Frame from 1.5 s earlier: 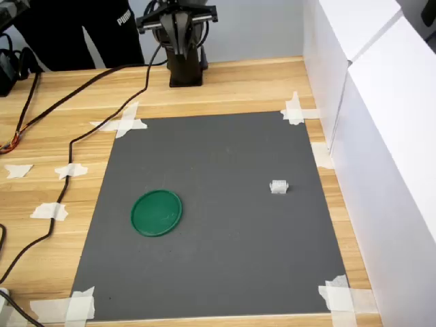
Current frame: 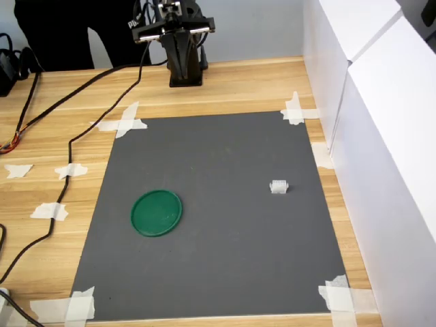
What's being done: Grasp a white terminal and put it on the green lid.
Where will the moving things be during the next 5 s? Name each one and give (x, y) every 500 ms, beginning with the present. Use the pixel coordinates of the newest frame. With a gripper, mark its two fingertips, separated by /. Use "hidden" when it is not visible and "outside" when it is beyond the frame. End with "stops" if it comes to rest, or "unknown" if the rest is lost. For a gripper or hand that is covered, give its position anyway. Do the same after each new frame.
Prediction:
white terminal: (279, 187) (279, 187) (279, 187) (279, 187) (279, 187) (279, 187) (279, 187) (279, 187) (279, 187) (280, 188) (219, 183)
gripper: (184, 78)/(184, 78) (180, 79)/(180, 79) (207, 80)/(204, 83) (236, 101)/(210, 123) (277, 118)/(256, 150) (289, 143)/(274, 175) (290, 158)/(276, 189) (282, 169)/(269, 199) (282, 178)/(271, 201) (278, 187)/(275, 192) (244, 181)/(240, 185)

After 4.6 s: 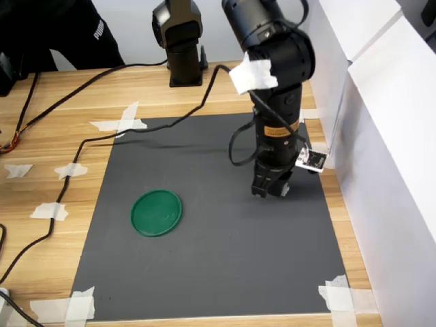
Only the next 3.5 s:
white terminal: (280, 188) (204, 182) (124, 182) (141, 194) (149, 200) (146, 203) stops
gripper: (278, 187)/(276, 191) (220, 179)/(215, 184) (129, 179)/(123, 182) (146, 194)/(140, 198) (152, 199)/(147, 203) (163, 190)/(135, 212) (145, 140)/(116, 149) (136, 5)/(136, 5)

